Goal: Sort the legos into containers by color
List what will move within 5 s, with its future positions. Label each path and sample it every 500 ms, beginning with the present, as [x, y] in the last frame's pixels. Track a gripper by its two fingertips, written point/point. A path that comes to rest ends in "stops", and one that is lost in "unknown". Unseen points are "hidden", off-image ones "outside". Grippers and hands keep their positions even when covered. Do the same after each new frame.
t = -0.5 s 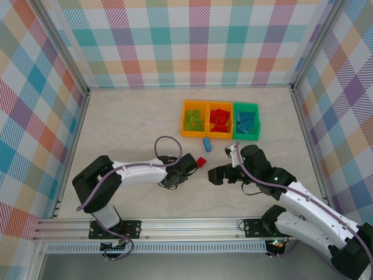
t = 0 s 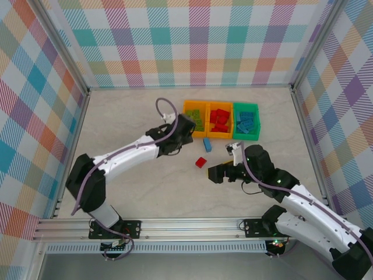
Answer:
blue lego brick: [207, 145] [207, 145] [207, 145] [207, 145] [207, 145] hidden [210, 143] hidden hidden [242, 114] [242, 114]
robot's left gripper: [179, 135]/[184, 133] [193, 108]/[200, 106] [189, 111]/[199, 109] [166, 126]/[178, 133] [155, 154]/[166, 175] [162, 164]/[167, 187] stops
robot's right gripper: [207, 170]/[221, 165] [214, 170]/[228, 165] [213, 169]/[229, 167] [204, 159]/[222, 157] [202, 148]/[214, 145] [205, 146]/[208, 146] [219, 135]/[223, 134] [241, 111]/[248, 113] [240, 113]/[251, 116] [198, 158]/[211, 153] [195, 162]/[212, 156]

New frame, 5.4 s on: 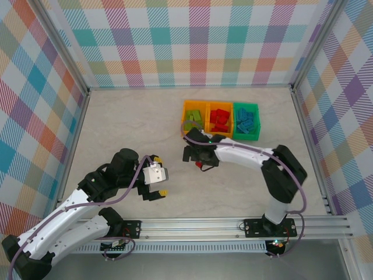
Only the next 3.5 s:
red lego brick: [200, 162] hidden hidden hidden hidden [214, 112] stops
robot's left gripper: [162, 164]/[166, 189] [162, 164]/[166, 189] [163, 165]/[166, 190] [160, 156]/[169, 179] [152, 149]/[168, 166] [142, 141]/[163, 151] [118, 150]/[141, 149] [113, 144]/[134, 141]
robot's right gripper: [190, 156]/[210, 159] [199, 162]/[213, 166] [208, 166]/[213, 167] [222, 124]/[227, 125] [212, 112]/[221, 114] [223, 118]/[243, 120] [253, 136]/[274, 139] [249, 138]/[268, 139]

